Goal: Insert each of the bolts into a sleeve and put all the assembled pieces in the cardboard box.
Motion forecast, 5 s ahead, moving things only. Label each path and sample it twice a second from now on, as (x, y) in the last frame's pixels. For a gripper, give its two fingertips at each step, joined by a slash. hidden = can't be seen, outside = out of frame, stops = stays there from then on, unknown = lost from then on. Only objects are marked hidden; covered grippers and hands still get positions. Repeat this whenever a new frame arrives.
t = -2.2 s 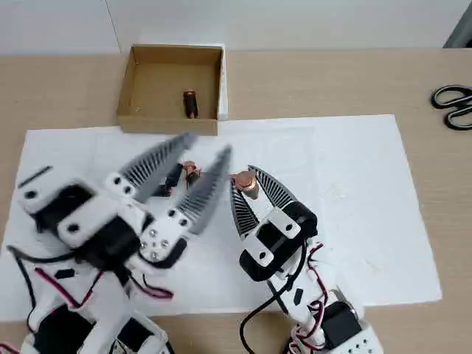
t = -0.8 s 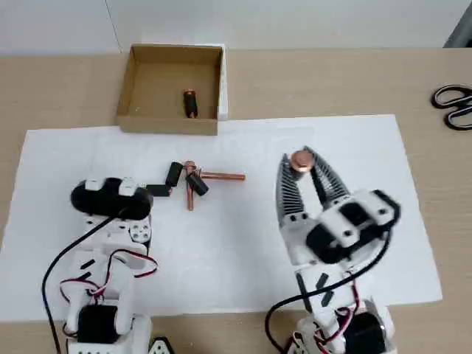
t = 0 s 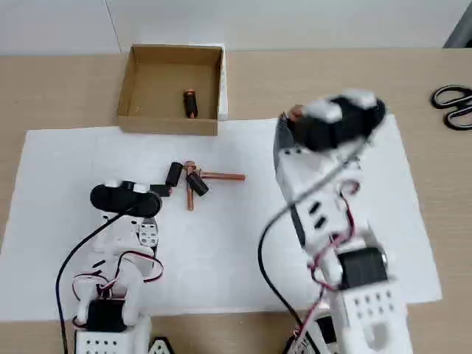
copper bolt in black sleeve: (295, 119) hidden (218, 86) hidden hidden hidden hidden hidden hidden (209, 96) (209, 96)
left gripper: (127, 198)/(133, 198) (129, 197)/(135, 197) (131, 197)/(136, 197) (131, 196)/(136, 196) (131, 195)/(136, 195) (131, 195)/(136, 195) (131, 195)/(136, 195) (131, 195)/(136, 195) (131, 195)/(136, 195) (114, 199)/(120, 199) (113, 199)/(119, 199)
right gripper: (282, 114)/(302, 109) (235, 96)/(254, 89) (200, 82)/(217, 74) (177, 70)/(194, 63) (187, 68)/(204, 62) (189, 77)/(206, 71) (198, 94)/(215, 88) (198, 99)/(216, 91) (195, 104)/(219, 94) (191, 116)/(215, 105) (188, 139)/(212, 128)

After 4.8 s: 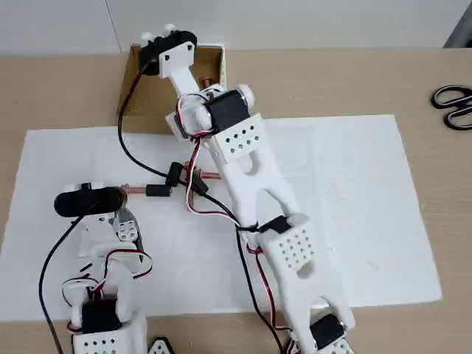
right gripper: (187, 127)/(210, 116) (191, 157)/(215, 145) (182, 170)/(205, 156) (183, 179)/(205, 165) (184, 188)/(204, 174) (185, 188)/(206, 174) (186, 189)/(205, 176) (187, 188)/(203, 178) (188, 188)/(202, 179) (197, 179)/(211, 171) (231, 153)/(247, 144)

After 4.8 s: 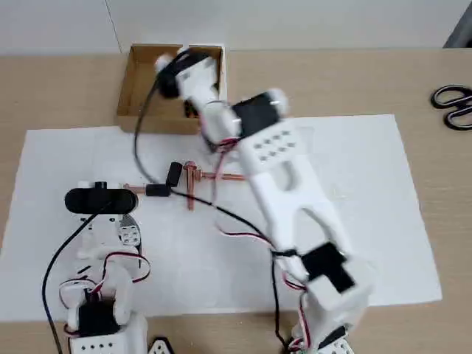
black sleeve: hidden (265, 146) hidden hidden hidden hidden (306, 201) (303, 200) (299, 200) hidden hidden
left gripper: (114, 203)/(120, 203) (107, 212)/(113, 212) (110, 210)/(116, 210) (116, 205)/(122, 205) (136, 184)/(142, 185) (157, 176)/(163, 177) (156, 176)/(165, 177) (153, 176)/(166, 176) (150, 176)/(167, 176) (152, 180)/(172, 180) (157, 183)/(179, 184)
right gripper: (217, 153)/(232, 145) (253, 153)/(270, 143) (268, 156)/(286, 147) (277, 159)/(296, 151) (281, 163)/(300, 155) (286, 181)/(305, 171) (293, 204)/(312, 193) (290, 202)/(309, 192) (287, 201)/(306, 191) (279, 211)/(299, 202) (281, 208)/(301, 200)

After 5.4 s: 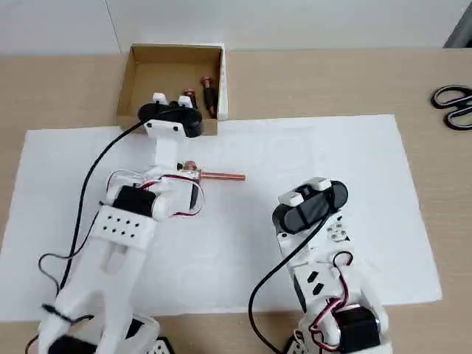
left gripper: (162, 184)/(183, 186) (171, 179)/(194, 180) (181, 174)/(204, 173) (189, 174)/(211, 166) (195, 181)/(211, 163) (200, 186)/(212, 166) (202, 185)/(213, 166) (203, 183)/(212, 167) (205, 180)/(211, 168) (206, 178)/(211, 170) (208, 170)/(215, 163)

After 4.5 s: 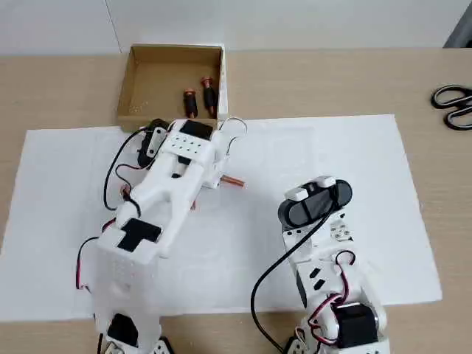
black sleeve: hidden hidden hidden hidden hidden (263, 189) (263, 184) (262, 179) (258, 178) (254, 177) (253, 175)
copper bolt: (220, 177) (219, 171) (218, 165) (210, 158) (212, 168) (210, 156) (188, 145) (174, 139) (178, 140) (181, 142) (204, 144)
left gripper: (206, 178)/(211, 170) (208, 170)/(215, 163) (209, 164)/(217, 156) (201, 151)/(210, 145) (204, 158)/(214, 155) (202, 147)/(215, 146) (178, 137)/(196, 134) (164, 133)/(182, 127) (167, 135)/(186, 129) (171, 137)/(190, 130) (195, 139)/(215, 135)
right gripper: (286, 204)/(305, 195) (287, 204)/(306, 195) (280, 206)/(299, 197) (261, 212)/(279, 200) (252, 208)/(270, 197) (250, 188)/(267, 178) (250, 181)/(268, 172) (249, 175)/(267, 165) (245, 175)/(262, 164) (241, 175)/(258, 162) (241, 172)/(258, 160)

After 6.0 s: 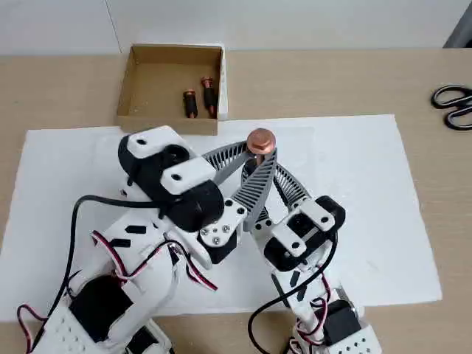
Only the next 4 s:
copper bolt: (260, 150) (262, 155) (268, 155) (267, 156) (266, 156) (263, 151) (259, 152) (257, 158) (255, 164)
left gripper: (254, 143)/(277, 148) (257, 145)/(279, 157) (263, 145)/(284, 157) (263, 146)/(282, 160) (263, 146)/(280, 160) (261, 142)/(276, 154) (252, 140)/(269, 151) (237, 138)/(260, 152) (223, 137)/(250, 152)

